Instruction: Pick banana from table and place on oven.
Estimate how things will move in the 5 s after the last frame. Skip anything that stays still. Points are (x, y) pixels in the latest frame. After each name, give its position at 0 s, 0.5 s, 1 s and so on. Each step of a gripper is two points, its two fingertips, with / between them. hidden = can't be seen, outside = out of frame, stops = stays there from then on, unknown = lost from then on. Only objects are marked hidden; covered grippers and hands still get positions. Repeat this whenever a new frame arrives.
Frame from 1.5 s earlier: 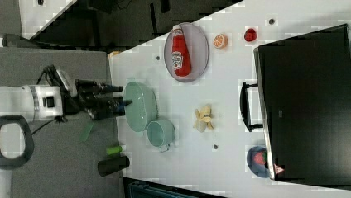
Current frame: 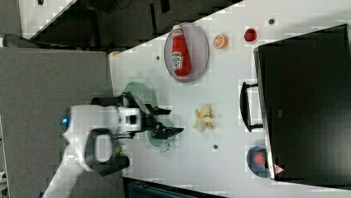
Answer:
peeled toy banana: (204, 118) (204, 118) (204, 118) (202, 118) (195, 118) (162, 116) (166, 121) (174, 128) (208, 128) (256, 124) (290, 117)
black two-finger gripper: (171, 112)/(184, 130) (189, 108)/(202, 124) (196, 111)/(208, 126) (199, 114)/(208, 124) (195, 116)/(199, 121) (161, 114)/(166, 120) (163, 120)/(170, 127) (170, 126)/(178, 135) (205, 126)/(214, 136) (256, 123)/(265, 132) (273, 118)/(287, 132)

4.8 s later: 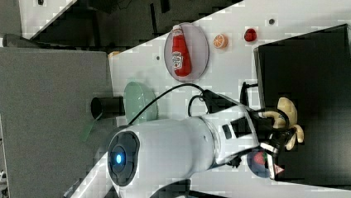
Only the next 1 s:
peeled toy banana: (285, 121) (298, 112) (305, 106)
black two-finger gripper: (286, 120)/(296, 130) (253, 115)/(275, 134) (233, 112)/(263, 136)

